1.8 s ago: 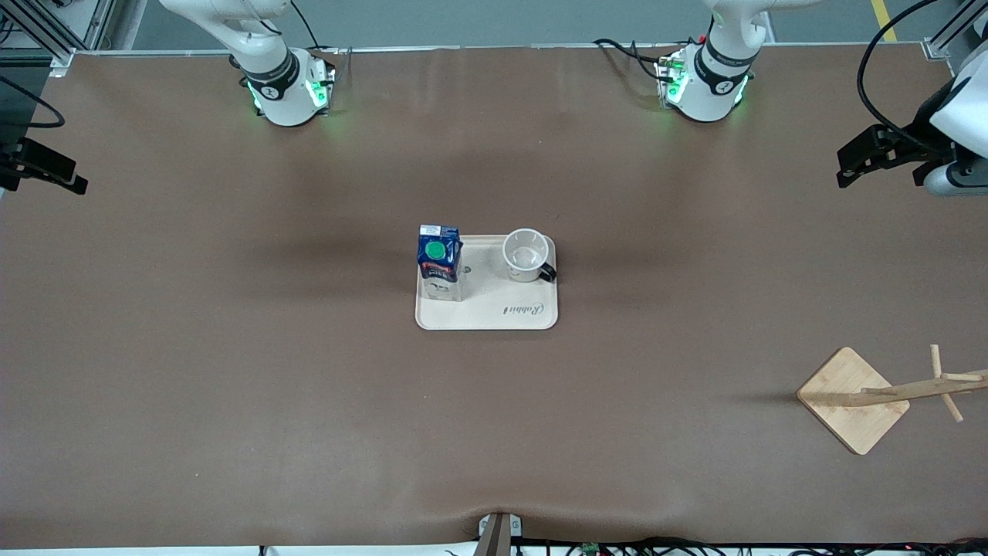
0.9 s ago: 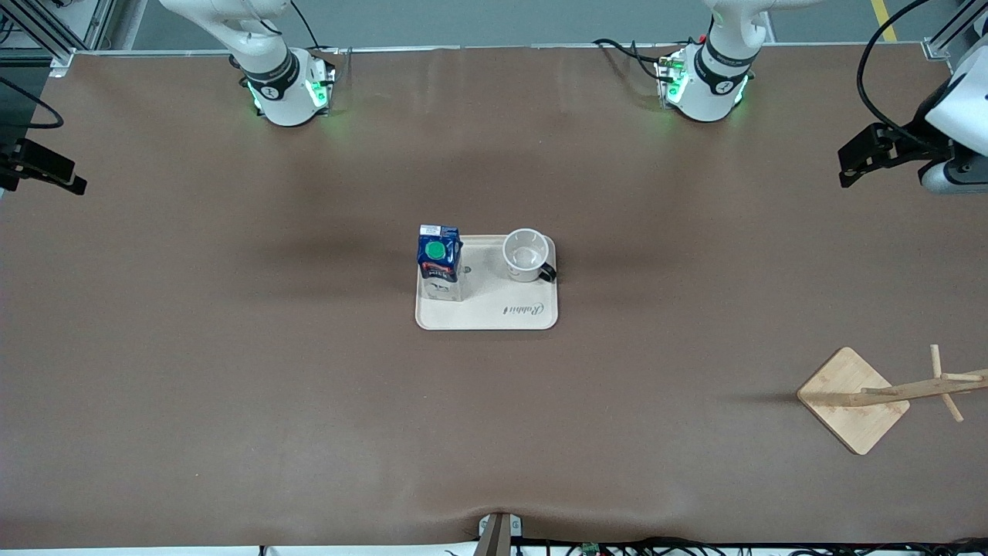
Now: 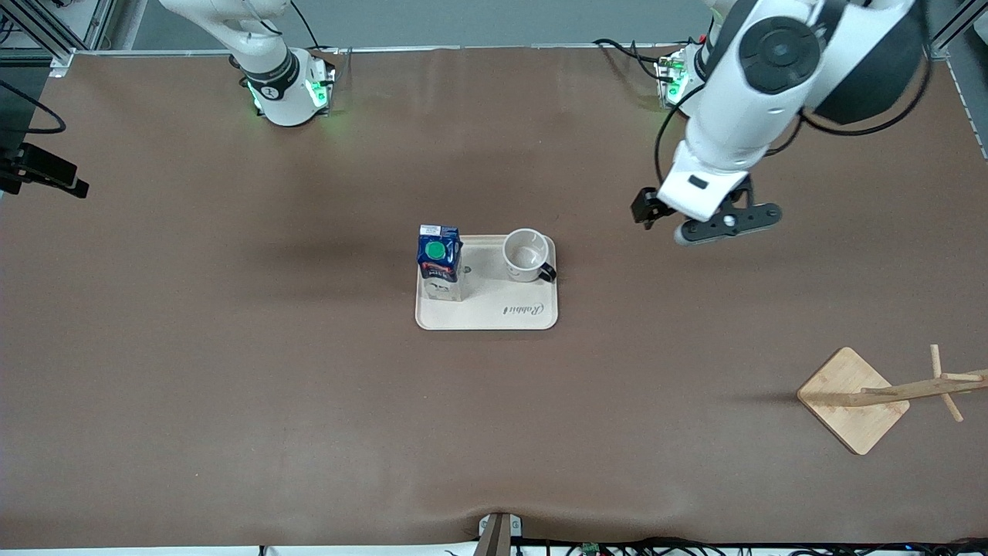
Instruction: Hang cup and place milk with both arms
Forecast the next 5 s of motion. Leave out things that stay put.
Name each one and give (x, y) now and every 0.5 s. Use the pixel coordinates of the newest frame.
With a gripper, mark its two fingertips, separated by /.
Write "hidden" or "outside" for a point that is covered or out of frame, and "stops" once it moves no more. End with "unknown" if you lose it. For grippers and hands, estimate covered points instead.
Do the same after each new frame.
white smiley mug with black handle: (526, 256) (526, 256) (526, 256) (526, 257) (525, 257) (524, 258) (519, 261) (529, 267) (576, 274) (662, 289) (736, 292)
robot's left gripper: (650, 223)/(703, 211) (588, 233)/(629, 211) (552, 236)/(578, 209) (532, 240)/(553, 212) (529, 249)/(544, 225) (530, 241)/(534, 235) (525, 241)/(527, 239) (534, 243)/(536, 241) (589, 248)/(591, 246) (677, 269)/(680, 267) (773, 279)/(777, 279)
robot's right gripper: (21, 188)/(84, 191) (26, 193)/(87, 197) (25, 194)/(87, 197) (27, 195)/(88, 199) (55, 216)/(112, 220) (101, 222)/(157, 224) (180, 239)/(230, 243) (247, 241)/(295, 249) (341, 254)/(388, 261) (400, 250)/(445, 255) (419, 246)/(464, 250)

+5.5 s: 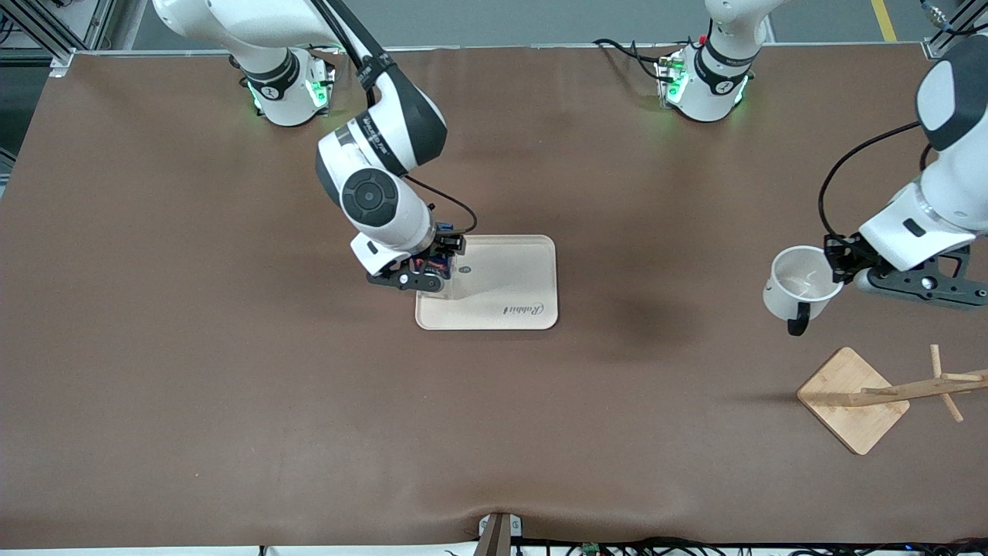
white smiley mug with black handle: (801, 286) (862, 287) (881, 302) (890, 327) (898, 343) (906, 344) (914, 344) (926, 381) (928, 395) (926, 385) (925, 377)
blue and white milk carton: (437, 261) (316, 256) (219, 270) (206, 270) stops
robot's left gripper: (838, 277)/(842, 278) (910, 276)/(915, 277) (921, 289)/(924, 289) (929, 314)/(932, 314) (937, 323)/(939, 323) (964, 319)/(966, 318) (954, 322)/(956, 322) (942, 327)/(961, 321) (918, 318)/(960, 310) (867, 295)/(923, 289) (880, 245)/(948, 238)
robot's right gripper: (416, 246)/(451, 250) (294, 238)/(329, 246) (189, 260)/(223, 266) (166, 262)/(196, 264) (160, 261)/(197, 263) (89, 278)/(136, 277) (32, 234)/(97, 227) (30, 180)/(96, 173) (23, 170)/(90, 164) (16, 169)/(84, 163) (12, 168)/(81, 162)

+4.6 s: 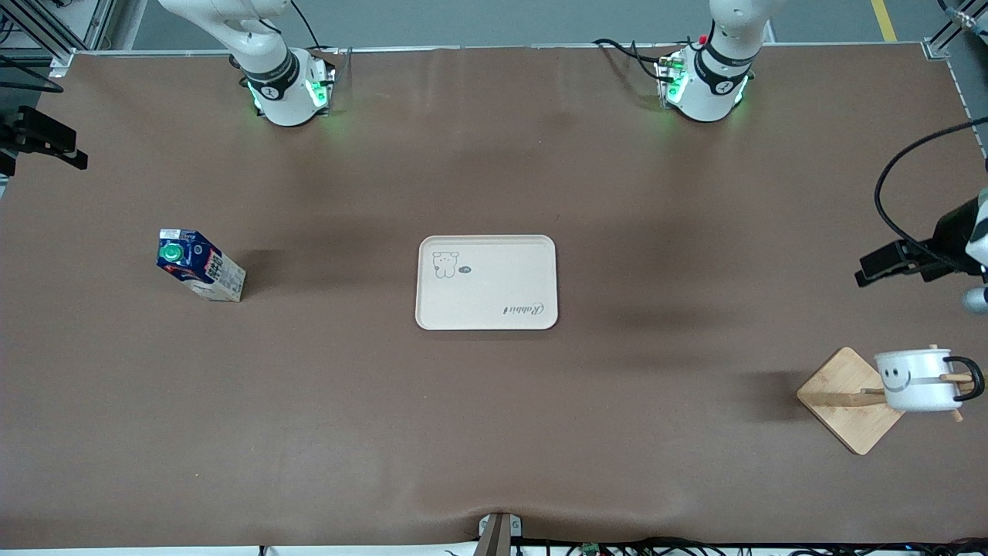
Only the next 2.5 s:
robot's left gripper: (861, 279)/(921, 274) (888, 238)/(957, 229) (885, 224)/(960, 218) (861, 190)/(935, 185) (848, 175)/(920, 171) (833, 177)/(900, 174)

